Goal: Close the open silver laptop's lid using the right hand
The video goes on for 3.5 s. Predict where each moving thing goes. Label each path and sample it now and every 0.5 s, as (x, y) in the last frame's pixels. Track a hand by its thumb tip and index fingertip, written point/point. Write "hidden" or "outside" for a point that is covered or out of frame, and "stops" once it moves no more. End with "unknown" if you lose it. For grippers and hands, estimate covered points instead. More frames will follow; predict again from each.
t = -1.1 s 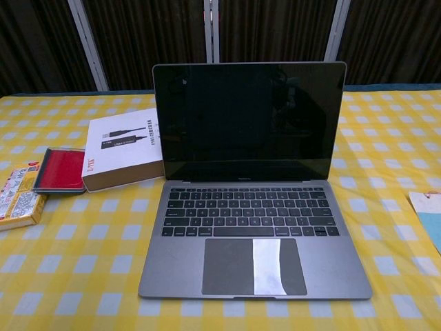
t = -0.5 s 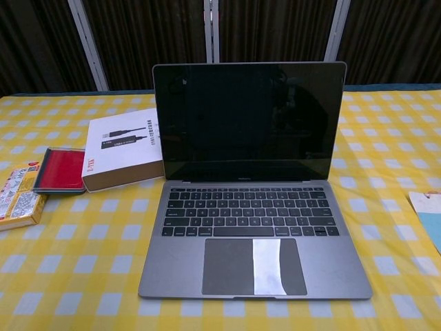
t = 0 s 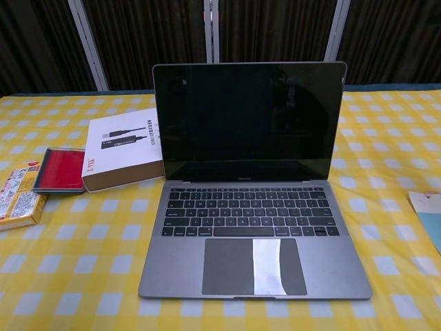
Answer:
silver laptop: (251, 183) (251, 183) (251, 183) (246, 193) (247, 225) (248, 241) stops
right robot hand: outside (357, 27)/(311, 30) (314, 43)/(275, 50) (300, 59)/(248, 74) (322, 113)/(254, 127) (354, 217)/(286, 228) (362, 194)/(287, 202) outside

